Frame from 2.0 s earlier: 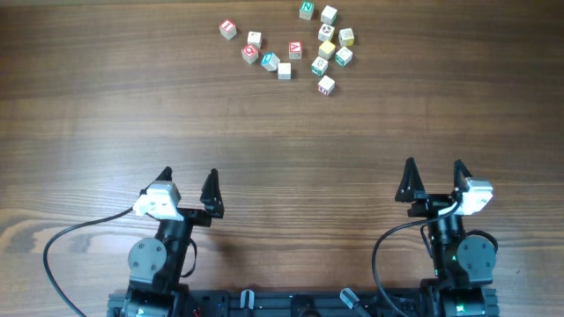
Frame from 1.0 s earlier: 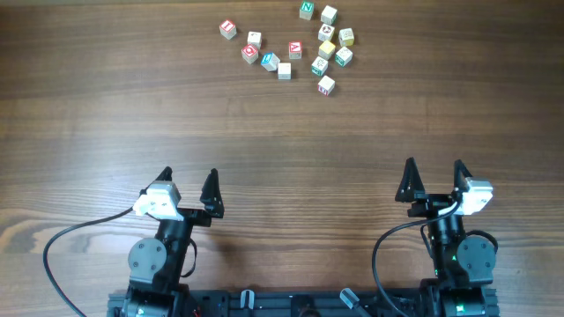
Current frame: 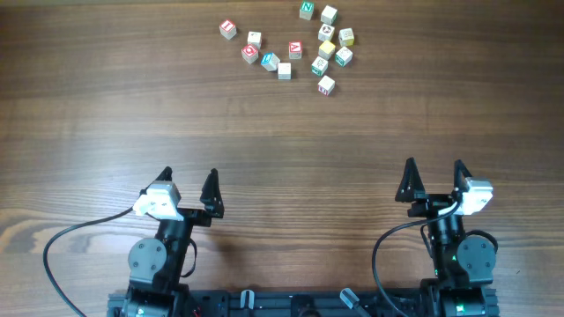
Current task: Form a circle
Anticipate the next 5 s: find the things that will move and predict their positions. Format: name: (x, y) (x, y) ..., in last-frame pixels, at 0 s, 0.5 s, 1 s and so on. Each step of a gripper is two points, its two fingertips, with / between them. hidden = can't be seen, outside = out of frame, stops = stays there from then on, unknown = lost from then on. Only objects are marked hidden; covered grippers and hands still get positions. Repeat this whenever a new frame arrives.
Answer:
robot's left gripper: (170, 168)/(214, 170) (170, 168)/(214, 170) (190, 168)/(229, 176) (205, 170)/(238, 181) (216, 108)/(250, 111) (249, 112)/(275, 106) (239, 94)/(269, 82) (214, 75)/(250, 60) (236, 56)/(272, 43) (264, 65)/(298, 55) (271, 52)/(304, 40)

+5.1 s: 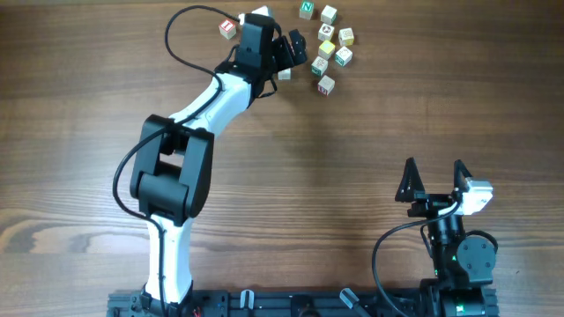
robot's left gripper: (270, 54)/(304, 42) (265, 62)/(298, 50) (262, 67)/(290, 55) (265, 64)/(280, 58) (253, 50)/(269, 44) (257, 106)/(273, 101) (284, 126)/(301, 121) (281, 128)/(297, 121) (282, 125)/(299, 117) (282, 125)/(298, 118) (277, 128)/(294, 120)

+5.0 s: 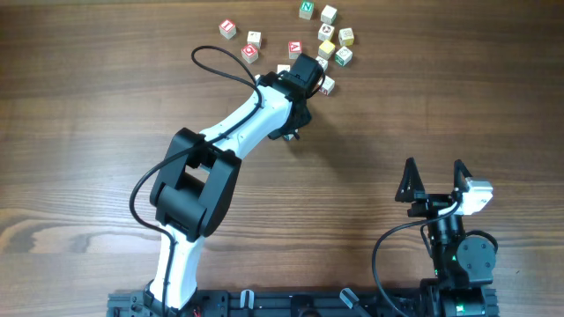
white block with blue letter: (289, 133) (289, 133) (286, 132) (285, 129) (285, 126) stops
robot's left gripper: (277, 128)/(294, 120) (280, 131)/(296, 123) (283, 132)/(296, 125) (278, 127)/(287, 121) (280, 125)/(289, 116) (276, 130)/(294, 110) (250, 110)/(283, 85) (190, 140)/(227, 117) (166, 137)/(206, 109) (99, 170)/(144, 129) (92, 179)/(139, 138)

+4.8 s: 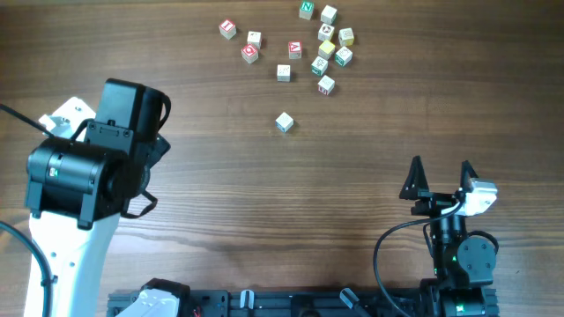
white block with dark red letter: (326, 85) (326, 85) (326, 85) (326, 85) hidden hidden hidden hidden (337, 122) hidden hidden
robot's right gripper: (418, 157)/(463, 162) (411, 157)/(426, 165) (391, 154)/(412, 169) (368, 90)/(400, 107) (311, 81)/(347, 93) (315, 75)/(336, 85) (321, 80)/(333, 85) (328, 91)/(339, 93) (336, 115)/(348, 116) (310, 134)/(321, 136) (302, 124)/(313, 124)

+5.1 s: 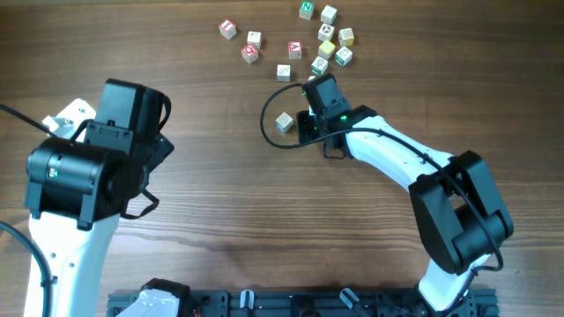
robot's right gripper: (302, 125)/(313, 123) (299, 124)/(313, 119) (295, 134)/(328, 123) (300, 143)/(325, 134) (305, 137)/(315, 133) (302, 130)/(312, 126) (302, 131)/(312, 126) (301, 132)/(311, 127) stops

